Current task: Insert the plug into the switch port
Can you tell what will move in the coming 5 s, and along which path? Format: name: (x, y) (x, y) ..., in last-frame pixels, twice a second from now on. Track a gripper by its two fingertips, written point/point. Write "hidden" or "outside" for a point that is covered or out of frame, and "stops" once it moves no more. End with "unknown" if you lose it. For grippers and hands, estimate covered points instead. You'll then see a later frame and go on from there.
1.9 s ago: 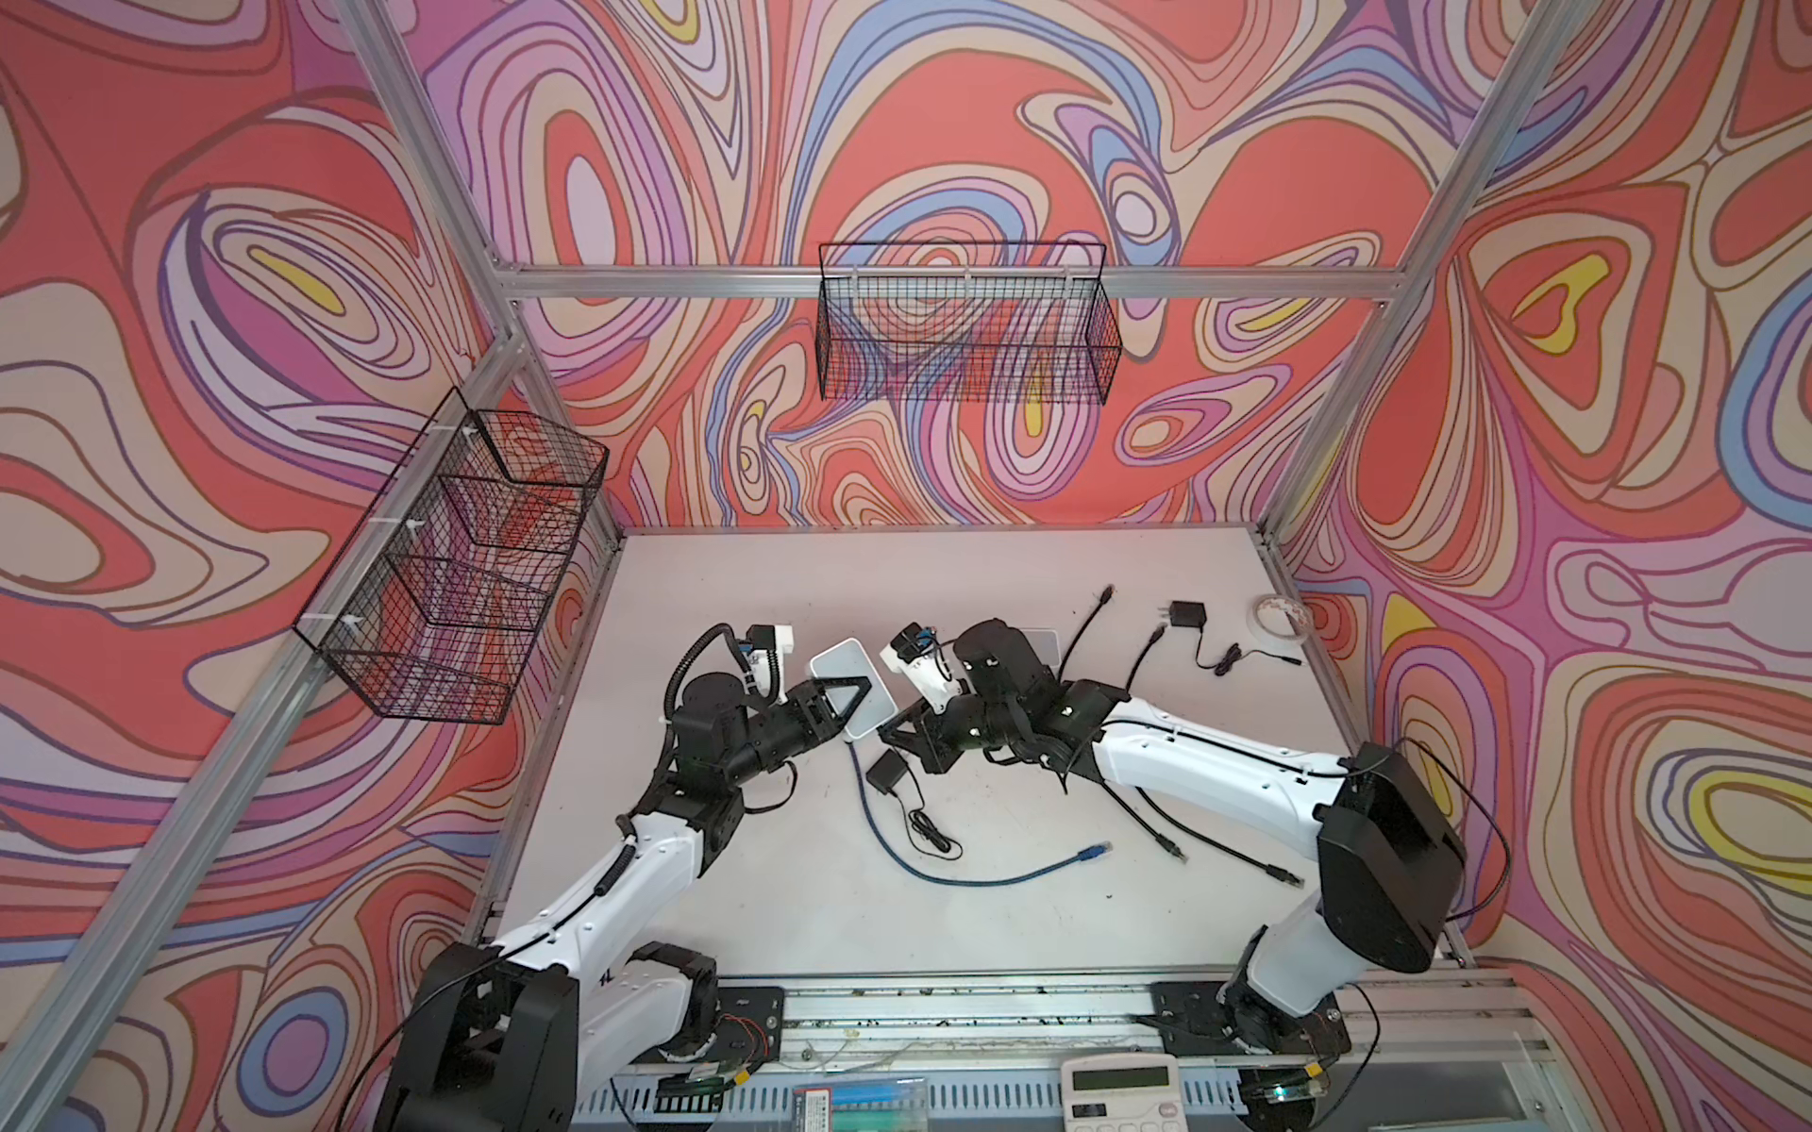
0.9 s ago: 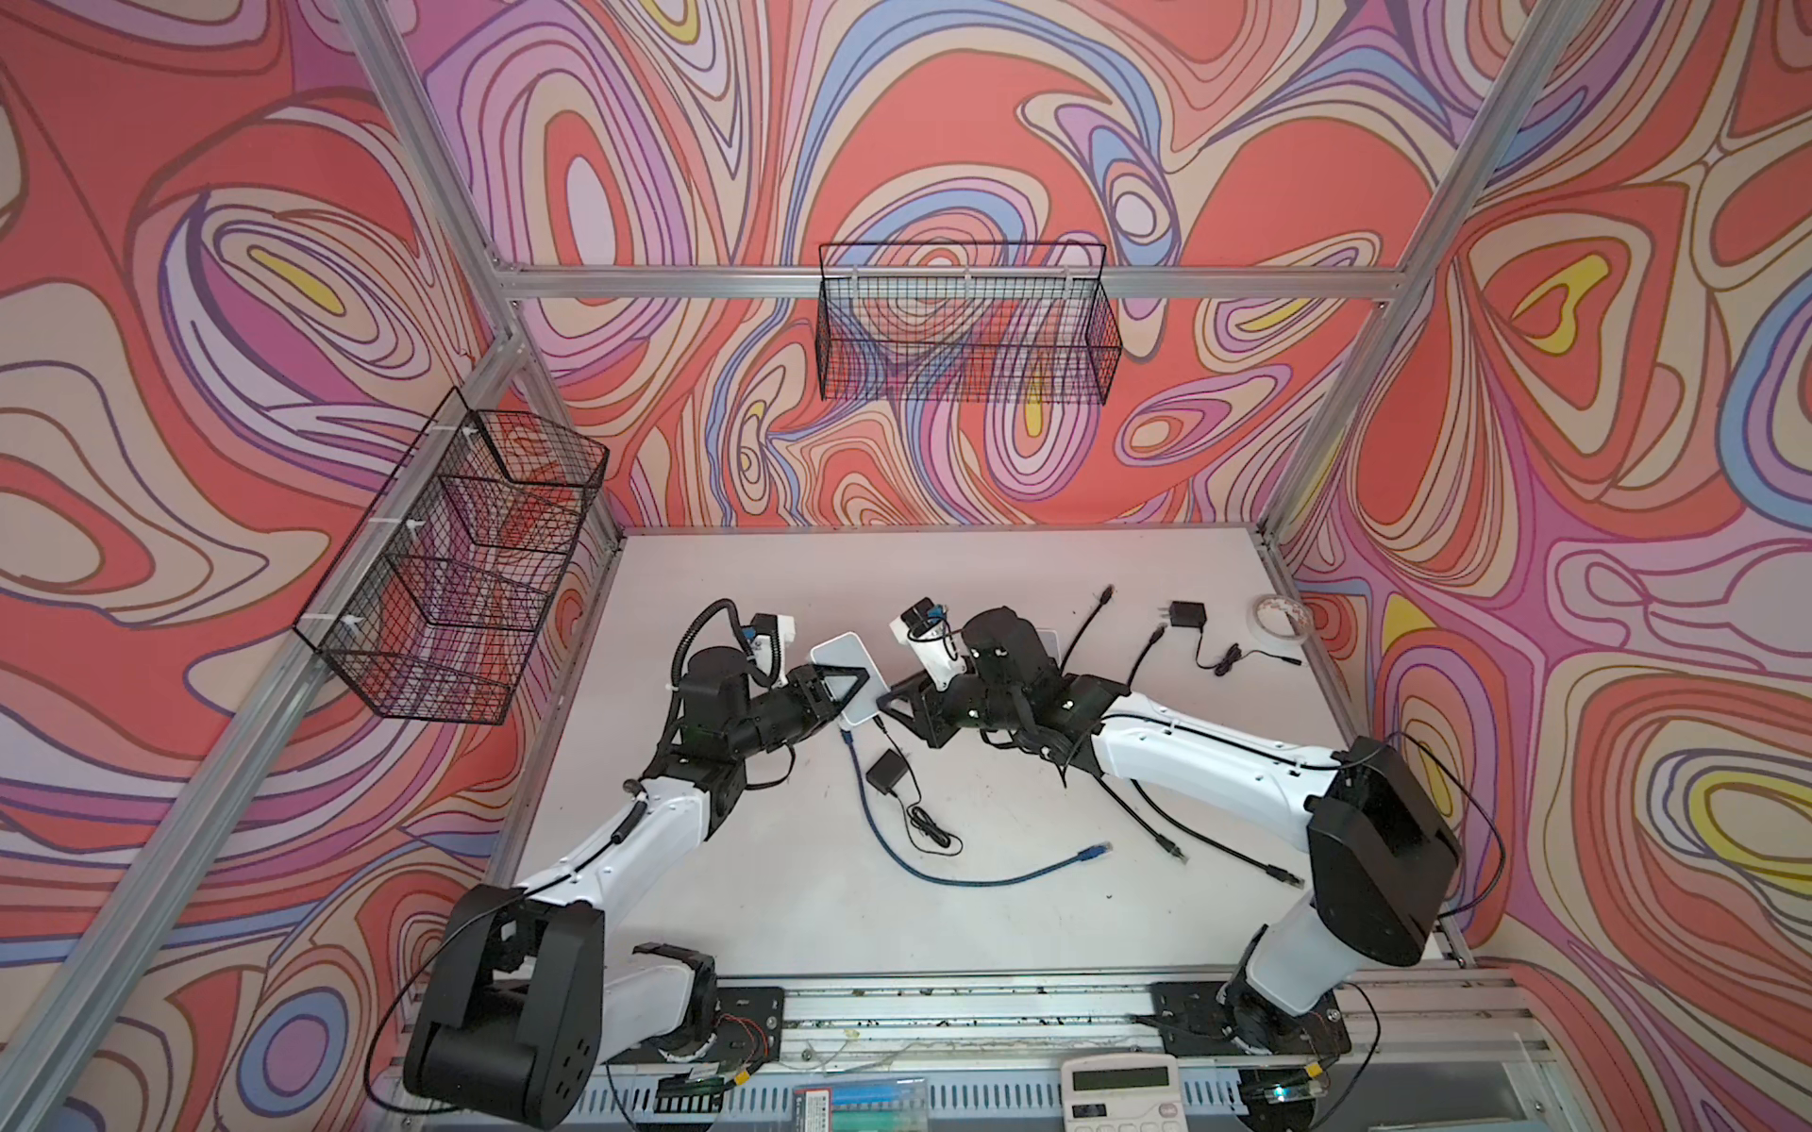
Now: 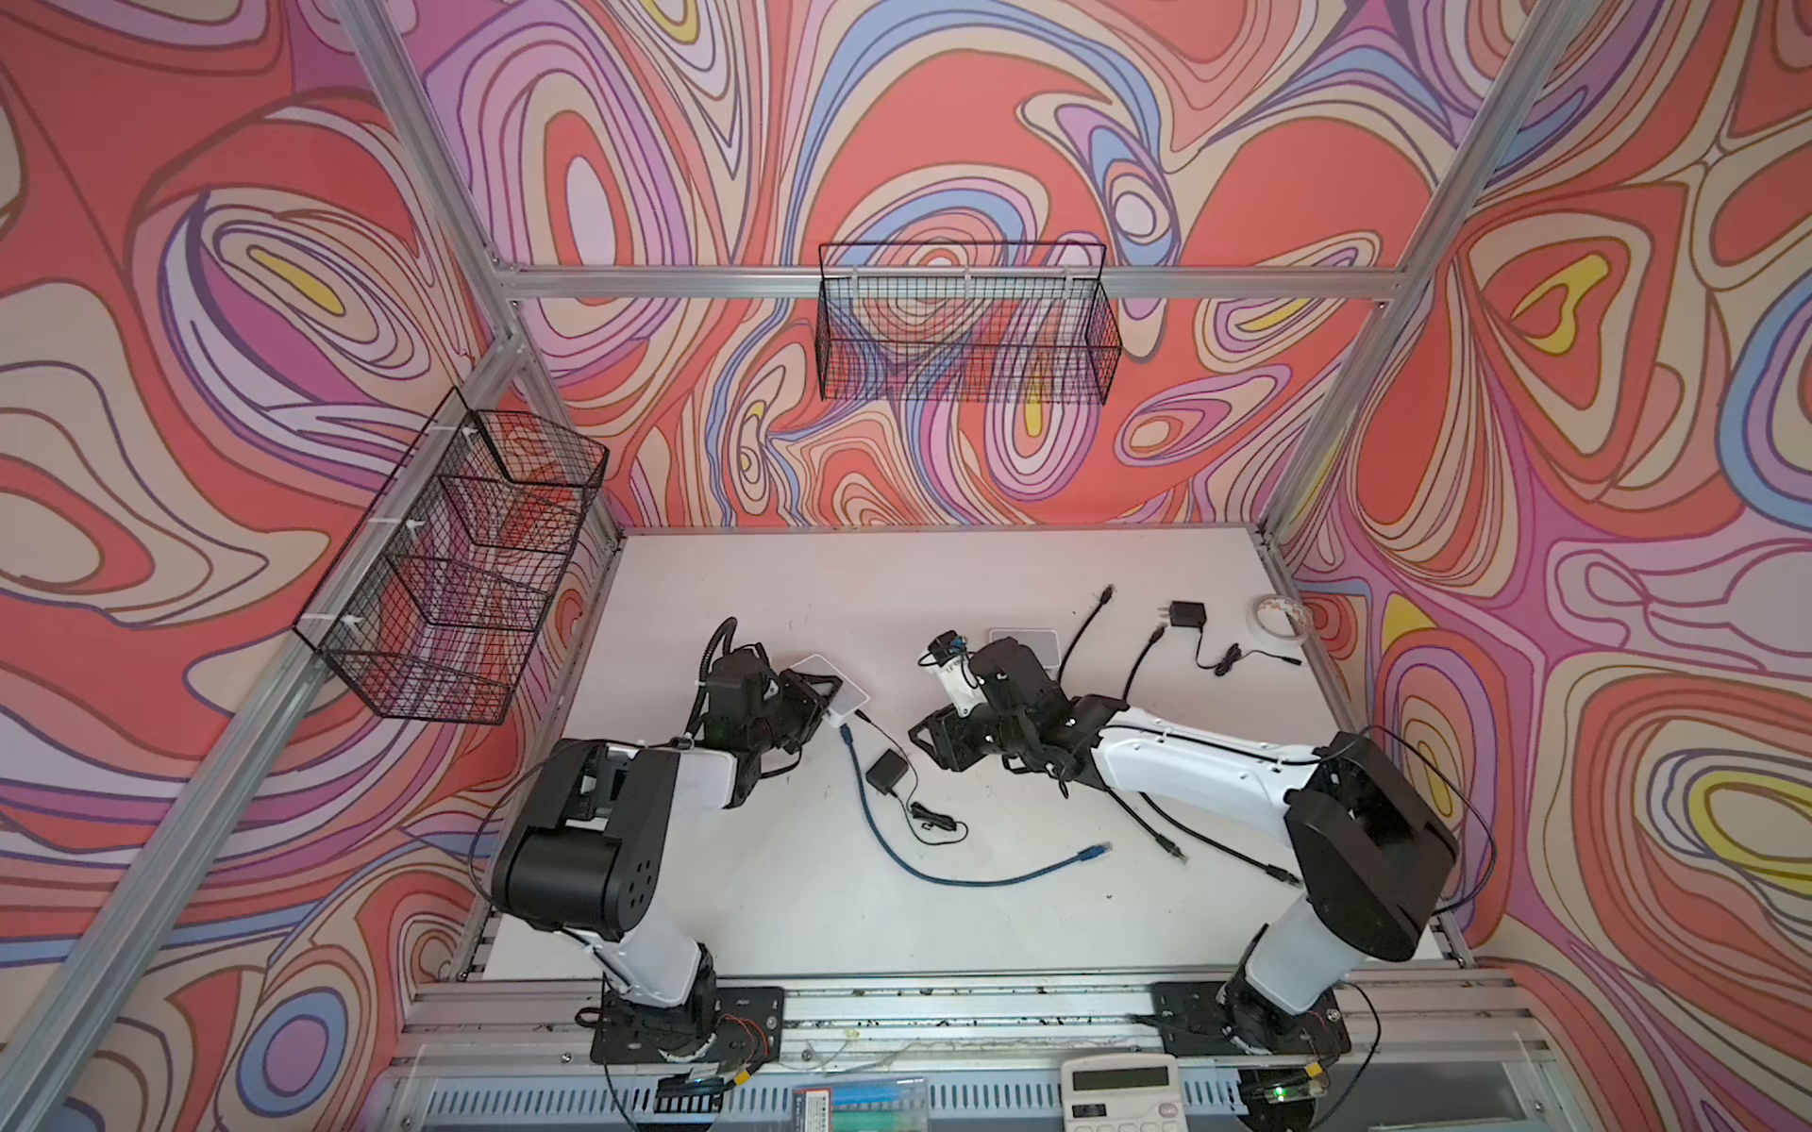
robot's left gripper: (834, 692)/(839, 681) (844, 684)/(847, 674) (840, 687)/(853, 641) (800, 708)/(824, 658) (751, 729)/(795, 680) (686, 774)/(730, 716) (690, 794)/(735, 735) (691, 795)/(736, 736) (696, 801)/(740, 741) (722, 802)/(761, 743) (750, 762)/(785, 710)
robot's right gripper: (911, 736)/(938, 720) (904, 730)/(936, 712) (876, 718)/(912, 691) (851, 713)/(895, 675) (838, 711)/(880, 673) (822, 719)/(860, 676) (815, 727)/(849, 680) (807, 730)/(839, 683) (808, 723)/(830, 688) (836, 728)/(853, 688) (850, 697)/(867, 651)

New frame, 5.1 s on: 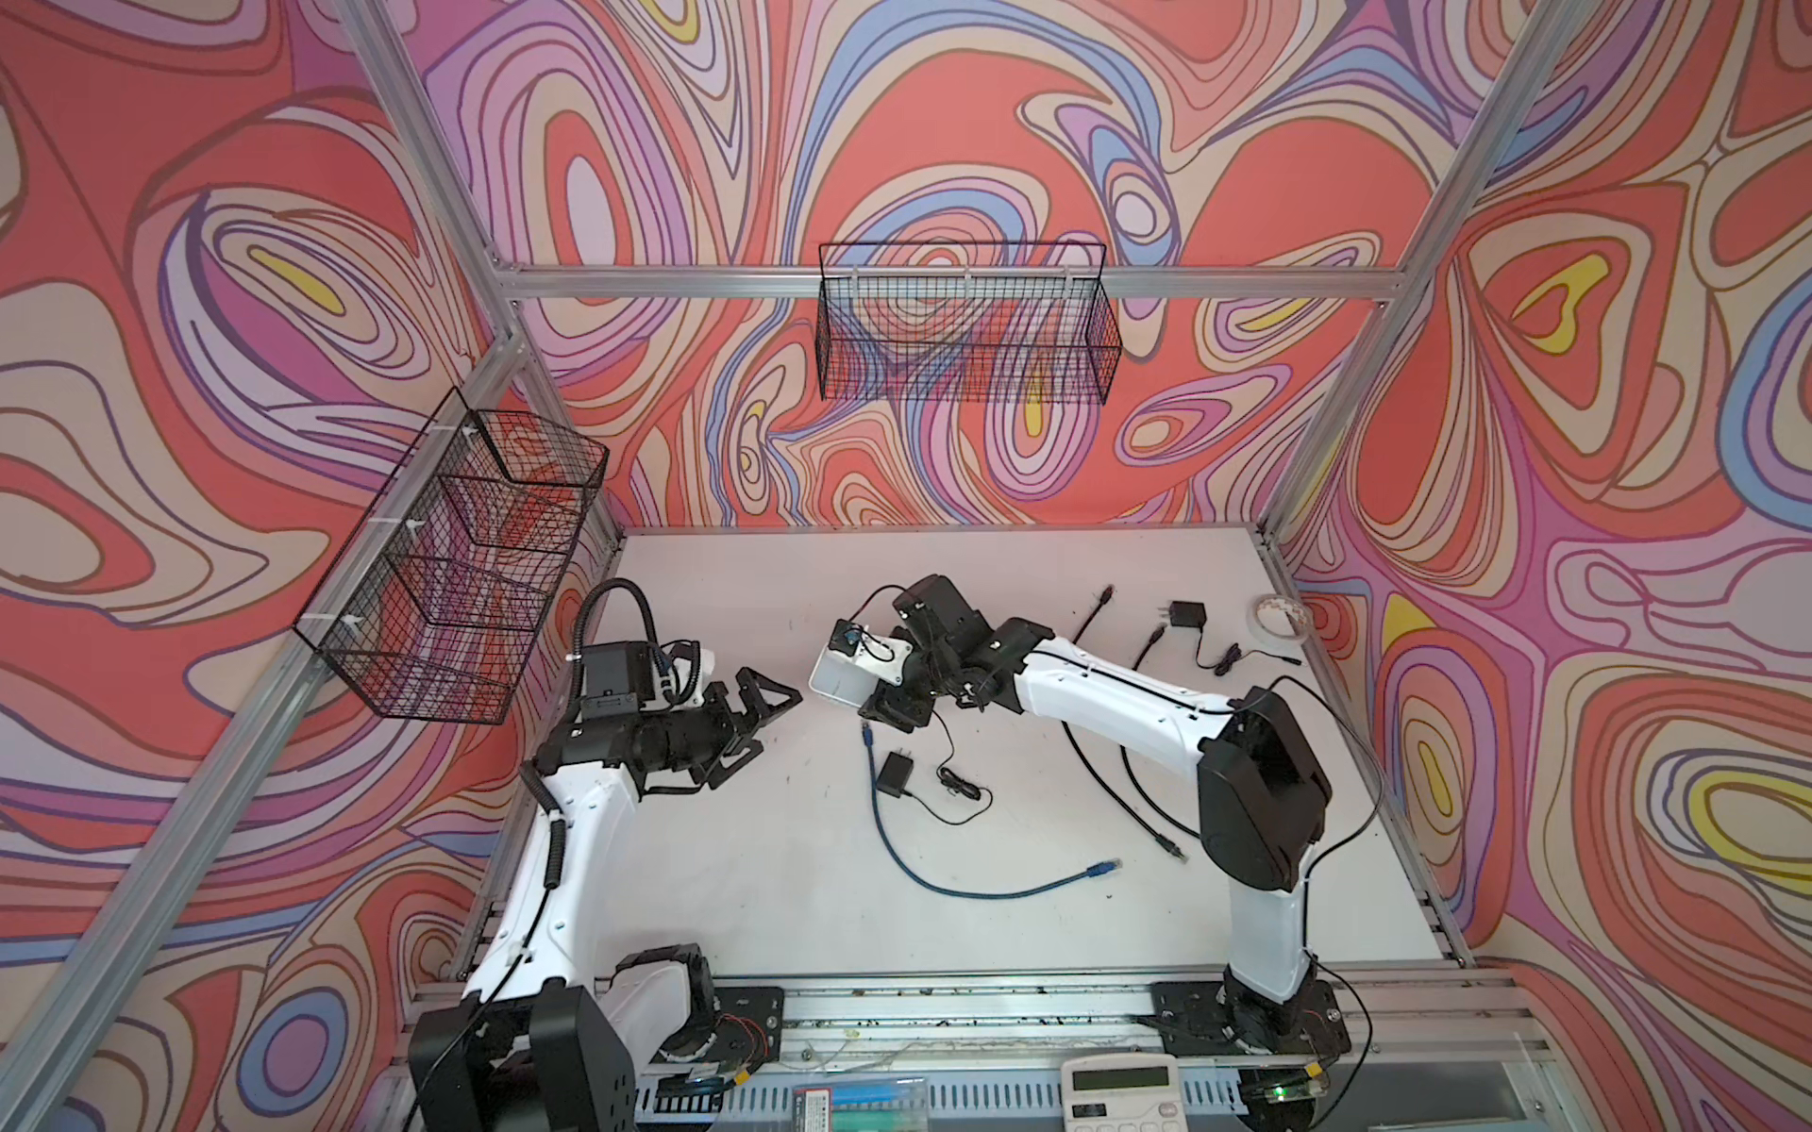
white network switch: (847, 676) (878, 693) (861, 708) (843, 726) (834, 733) (832, 733) (834, 732) (835, 729) (835, 724) (832, 696) (824, 642)
robot's left gripper: (762, 744)/(798, 697) (804, 730)/(838, 693) (824, 728)/(852, 696) (836, 730)/(858, 703) (841, 730)/(859, 708) (843, 731)/(858, 711) (843, 731)/(859, 711) (852, 722)/(859, 717) (847, 723)/(855, 715) (838, 705)/(846, 695) (831, 649)/(837, 638)
robot's right gripper: (863, 712)/(878, 666) (889, 733)/(905, 684) (875, 758)/(888, 706) (862, 760)/(870, 704) (859, 758)/(861, 699) (852, 752)/(852, 694) (853, 752)/(853, 694) (857, 750)/(858, 692) (857, 758)/(867, 686) (914, 734)/(948, 683) (904, 770)/(935, 747)

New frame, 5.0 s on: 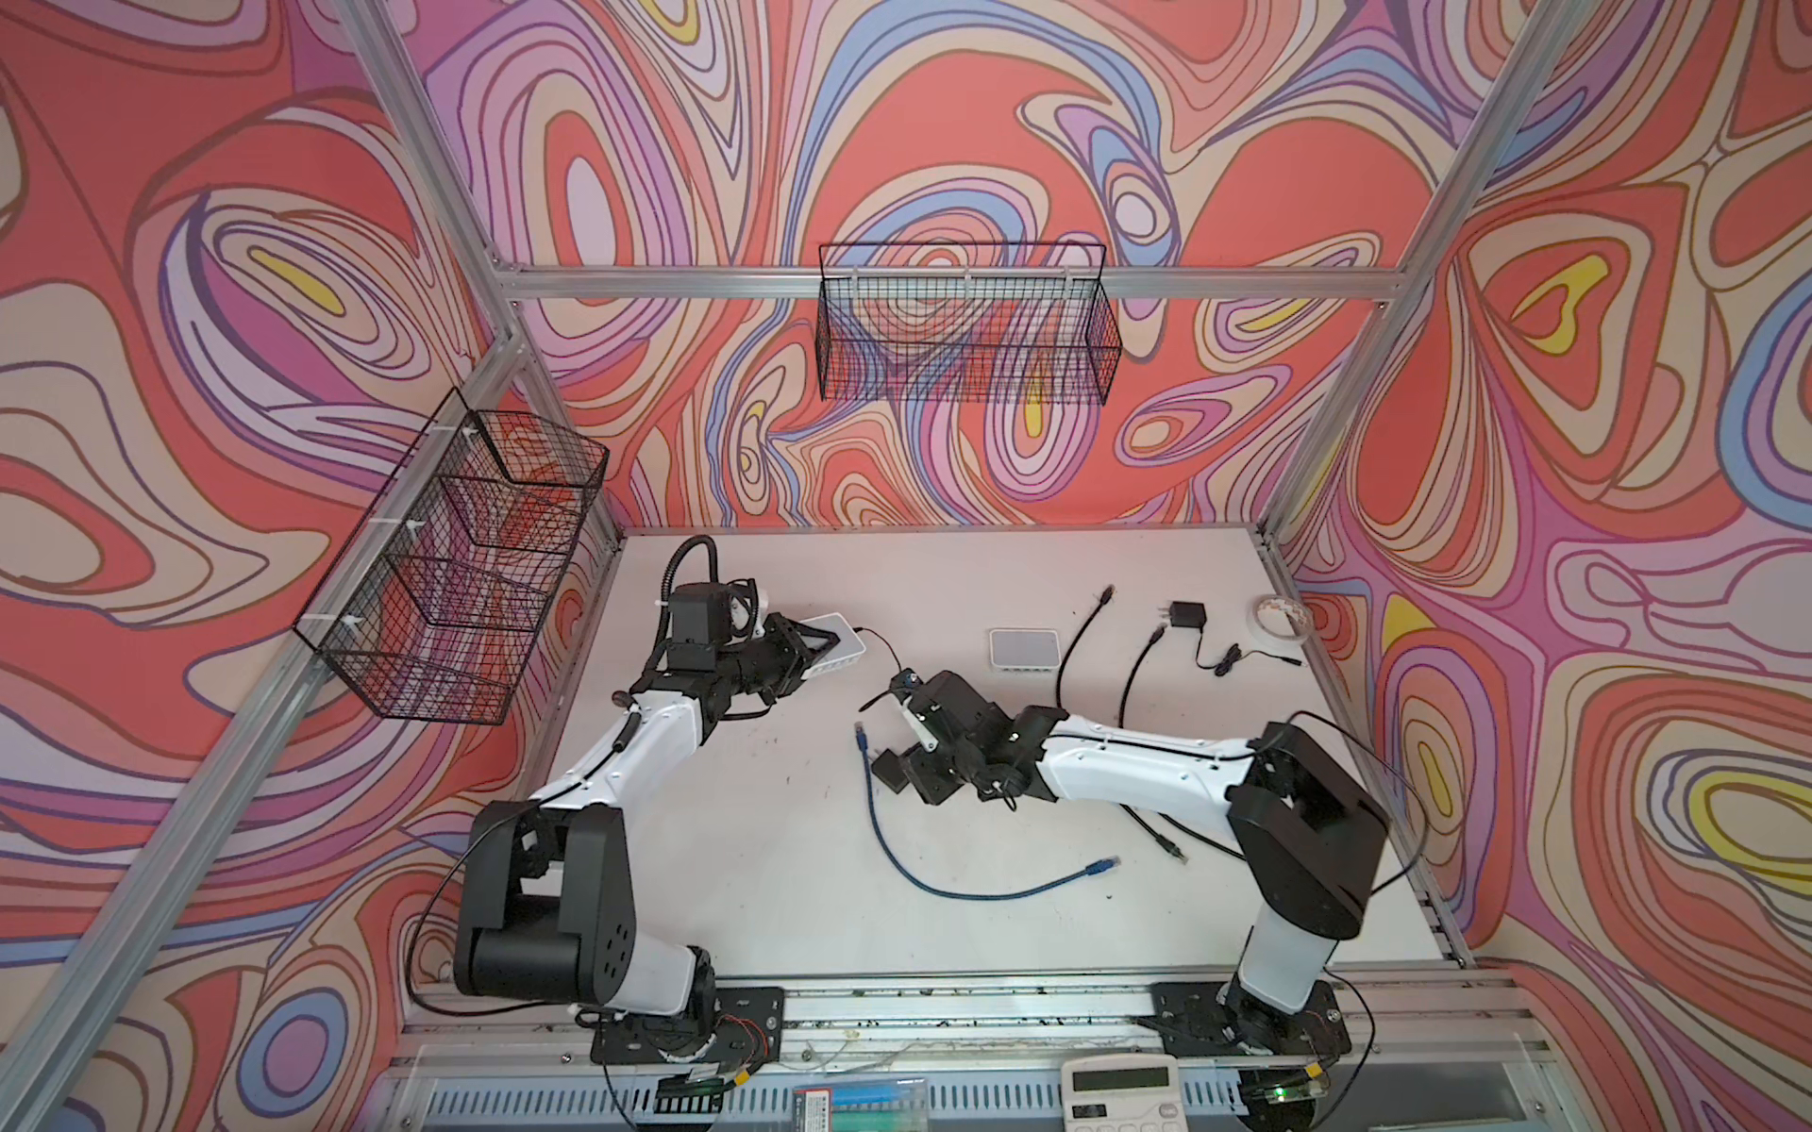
white network switch: (824, 642) (807, 634) (791, 626) (781, 620) (779, 622) (780, 625) (784, 636) (784, 644) stops
blue ethernet cable: (937, 889) (937, 889) (937, 889) (937, 889) (937, 889) (945, 885) (978, 874) (995, 884) stops
robot's left gripper: (831, 649)/(837, 638) (819, 630)/(826, 619) (795, 630)/(802, 619) (792, 627)/(799, 616) (791, 632)/(799, 621) (791, 633)/(799, 622) (791, 650)/(799, 639) (790, 656)/(797, 646) stops
robot's right gripper: (904, 770)/(935, 747) (865, 752)/(892, 733) (851, 760)/(877, 743) (861, 780)/(888, 763) (848, 765)/(871, 751) (857, 759)/(872, 750) (860, 753)/(861, 753) (880, 785)/(880, 785) stops

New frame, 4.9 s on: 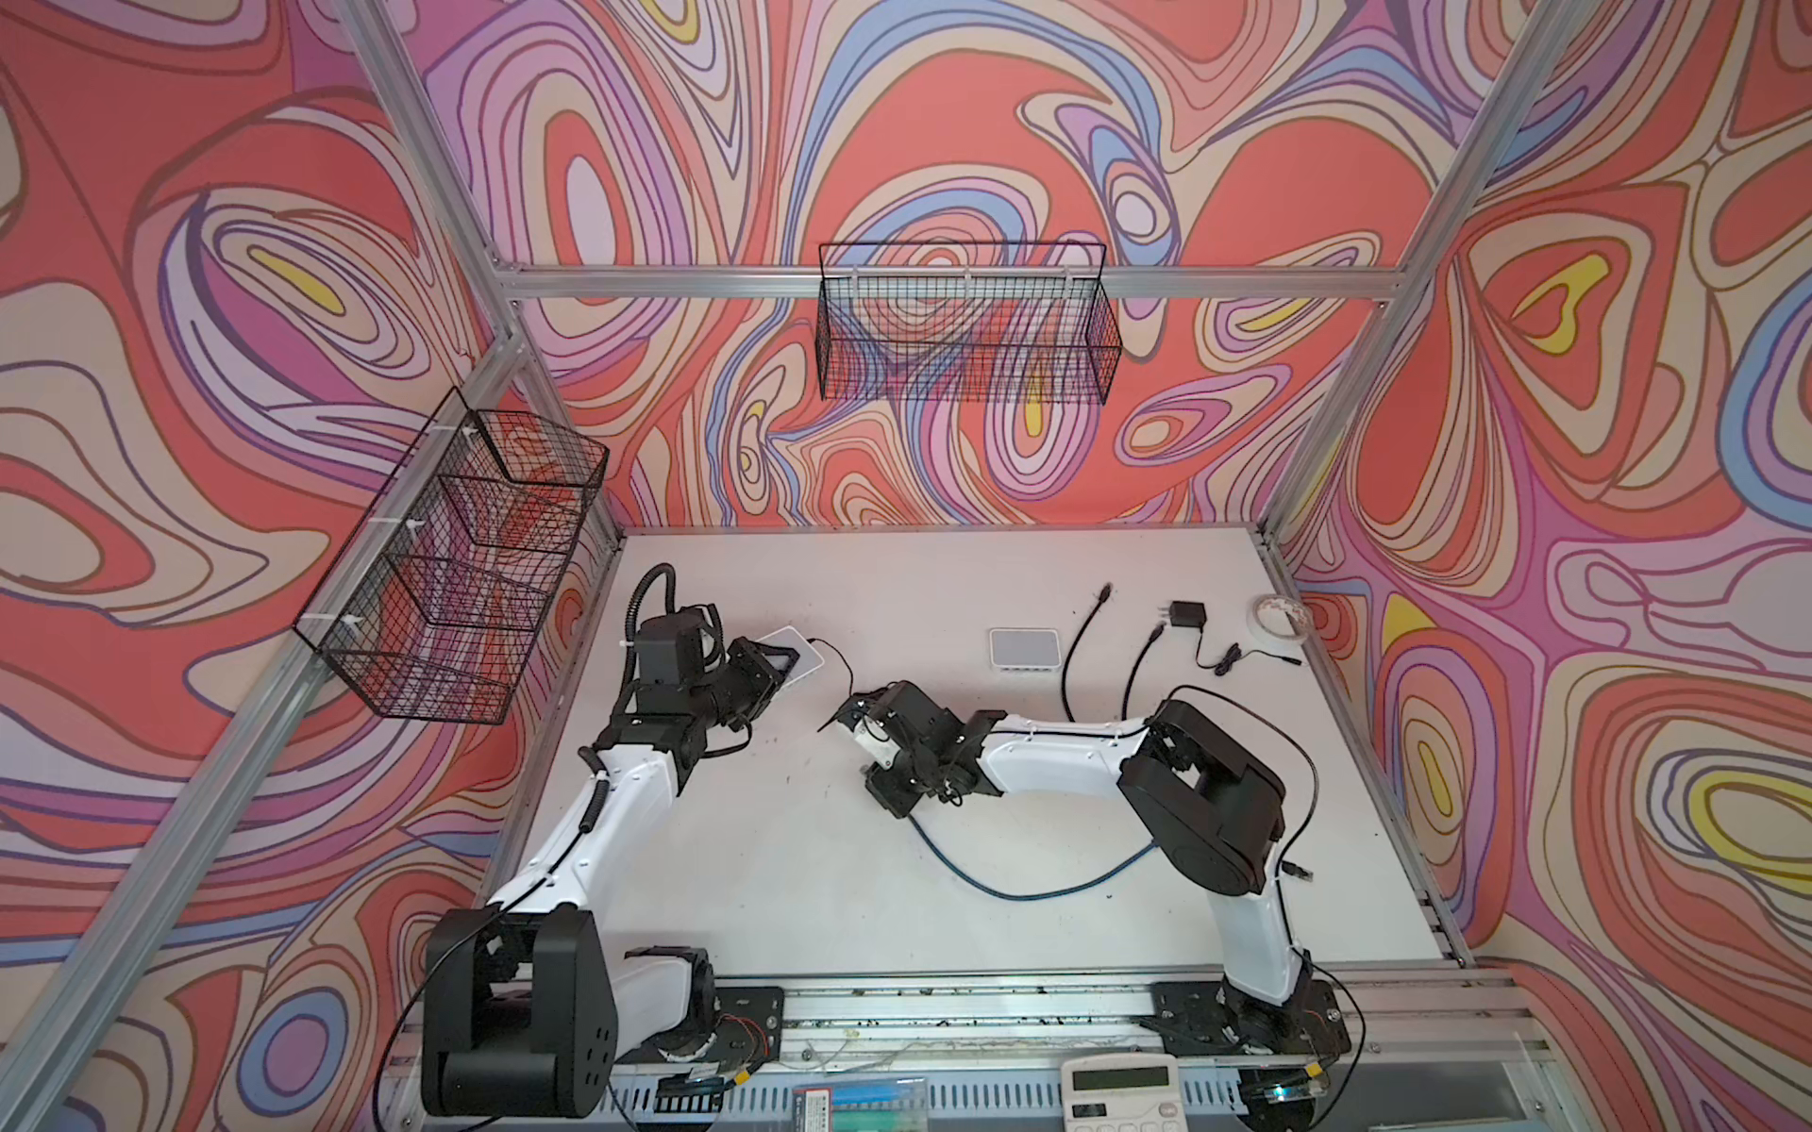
blue ethernet cable: (1005, 894) (1005, 894) (1005, 891) (988, 870) (964, 846) (962, 845) (959, 841) stops
robot's right gripper: (871, 789)/(879, 779) (876, 789)/(884, 780) (880, 785)/(883, 782) (855, 745)/(858, 742) (829, 713)/(832, 710) (828, 722)/(831, 720) (823, 719)/(826, 716) stops

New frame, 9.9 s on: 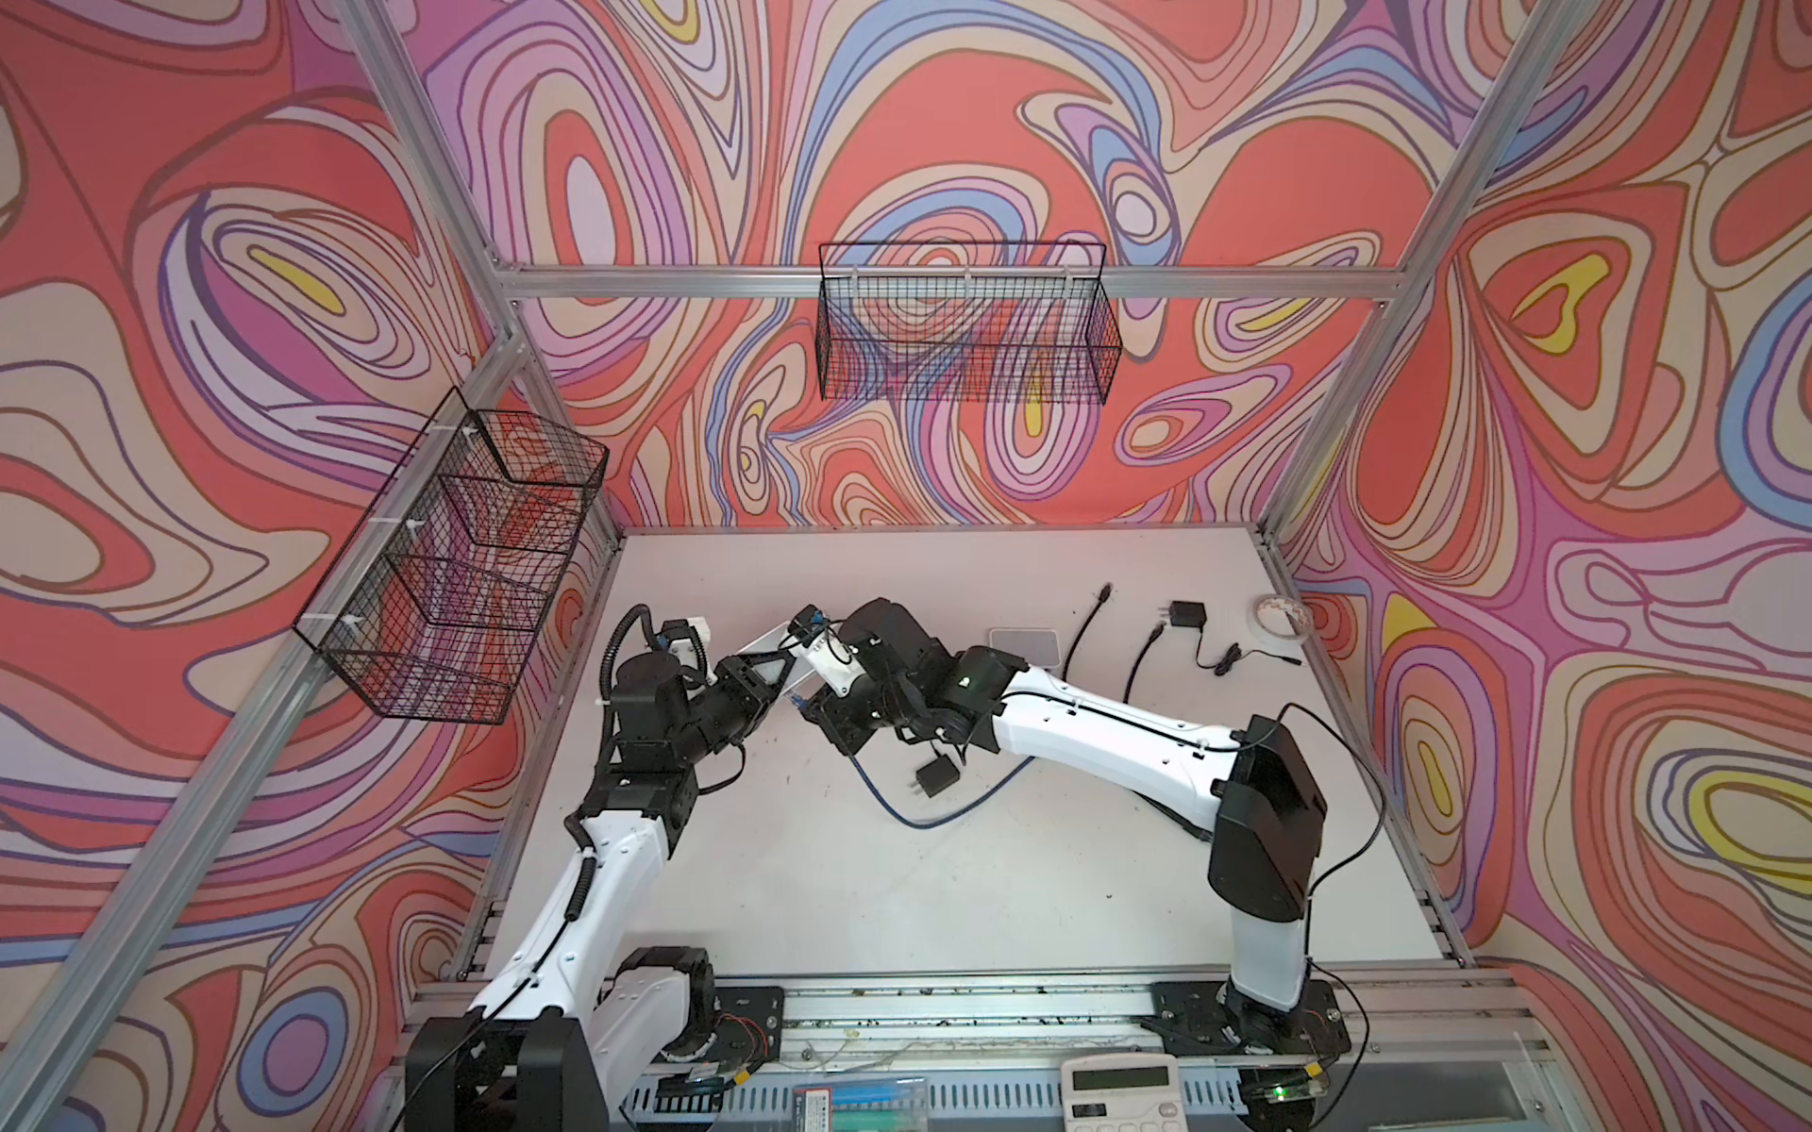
white network switch: (779, 659) (785, 661) (784, 661) (778, 659) (774, 655) (796, 651) (813, 668) (787, 685) (790, 665) (807, 640) (812, 622)
blue ethernet cable: (923, 824) (919, 830) (916, 828) (913, 824) (910, 821) (926, 818) (929, 838) (917, 832) (912, 818) (915, 795) (907, 779)
black power adapter with cord: (932, 770) (932, 770) (932, 770) (932, 770) (932, 770) (932, 770) (934, 767) (934, 764) (934, 758) (932, 753) (930, 732)
robot's left gripper: (791, 668)/(796, 659) (797, 668)/(803, 660) (798, 672)/(804, 664) (790, 670)/(796, 662) (780, 671)/(788, 662) (806, 659)/(813, 651) (823, 682)/(829, 673) (796, 698)/(802, 688) (800, 676)/(805, 667) (819, 646)/(825, 637) (823, 614)/(830, 603)
robot's right gripper: (805, 709)/(808, 706) (806, 708)/(809, 705) (806, 708)/(809, 705) (797, 701)/(799, 698) (788, 701)/(790, 698) (801, 685)/(812, 677) (847, 670)/(871, 654) (899, 684)/(926, 668) (916, 710)/(942, 693) (922, 716)/(949, 701) (962, 728)/(992, 713)

